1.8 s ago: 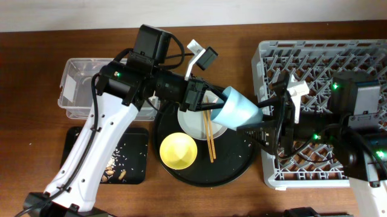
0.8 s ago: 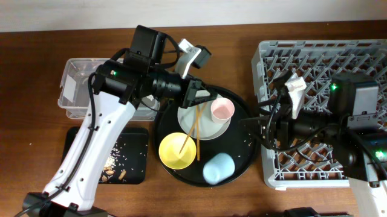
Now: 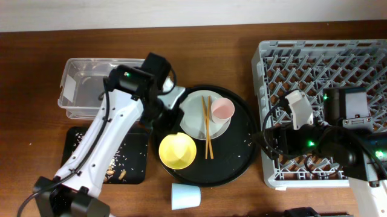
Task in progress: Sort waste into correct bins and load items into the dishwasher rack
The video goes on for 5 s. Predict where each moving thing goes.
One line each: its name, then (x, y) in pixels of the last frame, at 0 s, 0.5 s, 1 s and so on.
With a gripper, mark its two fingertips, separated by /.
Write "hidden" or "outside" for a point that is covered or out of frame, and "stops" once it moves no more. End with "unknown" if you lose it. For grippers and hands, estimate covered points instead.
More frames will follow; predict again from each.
light blue cup: (185, 197) (185, 197) (185, 197) (185, 197) (184, 194) (204, 176) (208, 149) (212, 137) (214, 139) (216, 141) (217, 143)
robot's left gripper: (178, 132)/(178, 132) (159, 152)/(162, 153) (165, 190)/(177, 191) (174, 195)/(183, 196) (183, 195)/(183, 195) (199, 177)/(199, 177) (199, 136)/(199, 136) (200, 142)/(200, 142) (202, 145)/(202, 145) (202, 148)/(202, 148) (205, 150)/(205, 150)
robot's right gripper: (254, 139)/(278, 131) (253, 149)/(281, 143) (254, 150)/(281, 144) (254, 150)/(281, 144) (254, 150)/(281, 144) (252, 150)/(279, 144) (238, 159)/(241, 135) (236, 151)/(239, 126) (233, 158)/(231, 130) (227, 163)/(224, 137) (224, 158)/(221, 136)

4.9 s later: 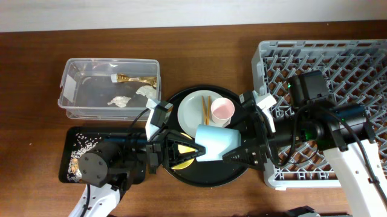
light blue cup: (217, 143) (216, 145) (215, 145) (215, 145) (213, 134) (213, 129) (216, 123) (221, 114) (265, 90) (292, 80) (294, 85)
robot's left gripper: (205, 150)/(205, 150) (205, 150)/(205, 150) (205, 150)/(205, 150) (207, 144)/(202, 155) (207, 142)/(202, 155) (207, 138)/(202, 151) (194, 124)/(192, 133) (188, 114)/(189, 119) (188, 121)/(190, 124) (190, 124)/(192, 128) (190, 122)/(193, 126)
robot's right gripper: (224, 159)/(221, 135) (224, 156)/(221, 137) (223, 154)/(221, 137) (223, 154)/(221, 137) (220, 139)/(222, 125) (219, 135)/(224, 124) (220, 131)/(226, 120) (226, 120)/(236, 111) (279, 91)/(297, 91) (294, 75)/(311, 77) (286, 81)/(314, 85)

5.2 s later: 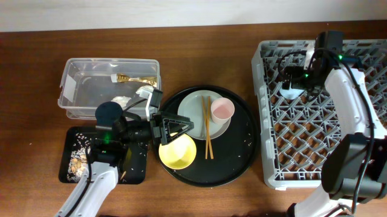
pink cup: (222, 110) (222, 110) (222, 110) (222, 110) (217, 105) (210, 99) (204, 98) (204, 112) (212, 114) (219, 116) (221, 117)
robot's left gripper: (190, 121)/(193, 126) (188, 124)/(205, 122) (205, 101)/(217, 102) (210, 106)/(216, 107) (212, 110)/(212, 110) (215, 94)/(215, 94) (189, 93)/(189, 93) (190, 100)/(190, 100) (190, 102)/(190, 102) (209, 101)/(209, 101) (210, 102)/(210, 102)
robot's right gripper: (284, 83)/(313, 87) (292, 78)/(326, 83) (290, 78)/(323, 84) (290, 78)/(323, 84) (290, 78)/(323, 84) (290, 78)/(323, 84) (288, 82)/(319, 88) (247, 96)/(259, 88) (259, 159)/(276, 128) (248, 161)/(252, 134) (247, 159)/(248, 125)

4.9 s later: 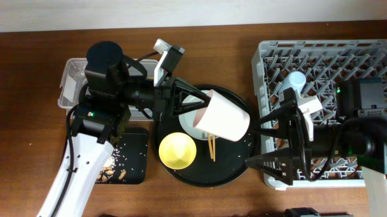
pink cup: (221, 117) (221, 117) (221, 117) (223, 117) (226, 112) (225, 110) (223, 102) (244, 89) (277, 85) (307, 95) (302, 104)
robot's left gripper: (210, 102)/(210, 102) (210, 102)/(210, 102) (210, 102)/(210, 102) (212, 102)/(212, 102) (215, 99)/(215, 99) (214, 99)/(214, 99) (214, 102)/(214, 104) (196, 80)/(200, 88) (160, 85)/(180, 80) stops
robot's right gripper: (247, 162)/(248, 129) (245, 146)/(244, 115) (239, 138)/(230, 108) (236, 137)/(226, 107) (235, 133)/(227, 110) (233, 127)/(227, 109) (232, 117)/(226, 97) (235, 103)/(235, 89) (283, 90)/(301, 90) (301, 100)/(321, 103) (295, 108)/(314, 109)

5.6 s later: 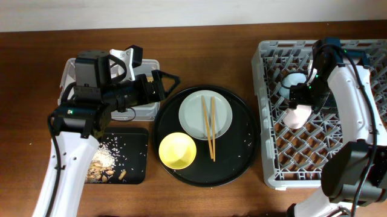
wooden chopstick: (207, 127) (207, 127) (207, 127) (207, 127) (207, 127) (207, 127) (207, 127) (207, 127) (209, 125) (223, 115) (249, 112)
robot's left gripper: (157, 85)/(178, 80) (157, 85)/(178, 80) (157, 85)/(178, 80) (157, 85)/(178, 80) (146, 82)/(165, 73) (115, 88)/(131, 71) stops
robot's right gripper: (293, 109)/(321, 112) (262, 112)/(286, 122) (227, 113)/(232, 113) (206, 121)/(212, 120) (199, 127)/(212, 124) (199, 123)/(211, 121) (198, 124)/(207, 123) (203, 125)/(208, 124) (205, 125)/(206, 125) (226, 106)/(227, 106) (283, 103)/(283, 103)

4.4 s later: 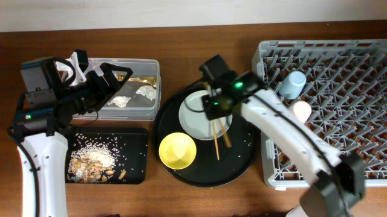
wooden chopstick: (218, 115) (244, 112) (270, 109) (277, 113) (274, 116) stops
wooden chopstick: (214, 128) (214, 128) (214, 128) (214, 128) (214, 128) (214, 128) (214, 128) (214, 128) (215, 125) (215, 122) (216, 119)
robot's right gripper: (212, 110)/(213, 110) (280, 102)/(281, 102) (279, 104)/(280, 104) (274, 104)/(284, 104) (238, 108)/(248, 110) (211, 120)/(219, 119) (207, 125)/(216, 124) (209, 126)/(217, 125) (208, 124)/(216, 122) (209, 124)/(215, 123) (214, 115)/(214, 115)

